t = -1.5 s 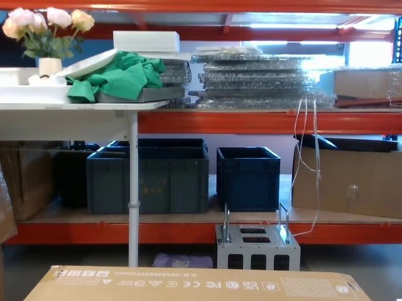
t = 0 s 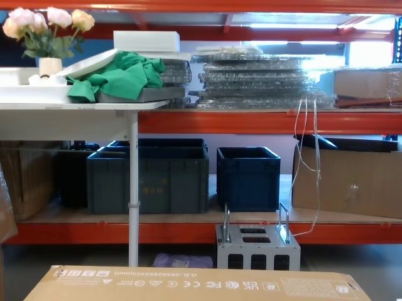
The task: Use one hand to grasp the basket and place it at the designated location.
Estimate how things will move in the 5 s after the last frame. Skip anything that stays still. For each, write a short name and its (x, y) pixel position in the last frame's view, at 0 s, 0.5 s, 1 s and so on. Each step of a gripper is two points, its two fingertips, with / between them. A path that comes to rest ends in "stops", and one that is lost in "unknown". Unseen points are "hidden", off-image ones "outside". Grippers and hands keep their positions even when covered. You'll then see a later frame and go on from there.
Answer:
clear plastic basket with brown handle: hidden hidden hidden (396, 110) (397, 198) (389, 199) (378, 203) (363, 207) (356, 211) (349, 214) (339, 216)

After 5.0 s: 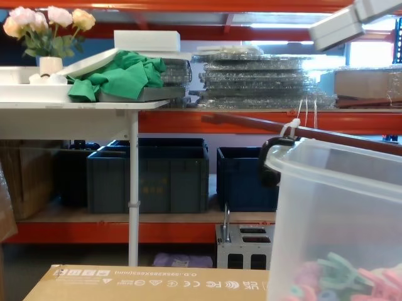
clear plastic basket with brown handle: (339, 216) (329, 222) (321, 227) (314, 232) (305, 239) (297, 246) (291, 251) (287, 258) (283, 270) (280, 283) (283, 287)
black robot gripper: outside (397, 199)/(400, 202) (385, 209)/(389, 213) (370, 222)/(373, 226) (357, 234)/(360, 237) (347, 249)/(350, 253) (340, 267)/(343, 271) (334, 286)/(337, 290) (332, 295)/(335, 297) (330, 300)/(335, 300) (335, 300)/(339, 300)

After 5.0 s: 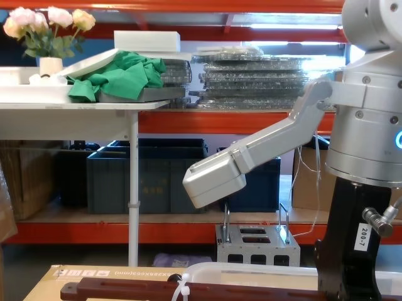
black robot gripper: (335, 300)/(339, 300) (337, 300)/(342, 300) (339, 300)/(343, 300) (338, 300)/(343, 300) (337, 300)/(341, 300) (332, 300)/(337, 300) (330, 300)/(335, 300) (327, 300)/(337, 300) (320, 300)/(344, 300) (317, 300)/(348, 300) (316, 298)/(348, 300)

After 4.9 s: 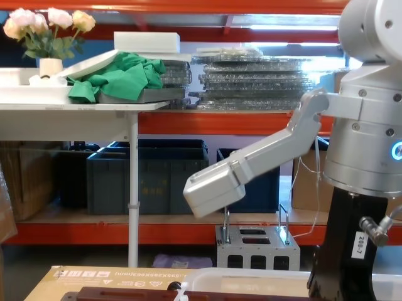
black robot gripper: (316, 300)/(349, 300) (316, 285)/(345, 300) (316, 268)/(342, 300) (319, 253)/(343, 297) (327, 239)/(352, 286) (336, 225)/(361, 275) (334, 233)/(360, 286) (332, 247)/(358, 300) (333, 267)/(364, 300) (332, 290)/(369, 300) (333, 300)/(369, 300)

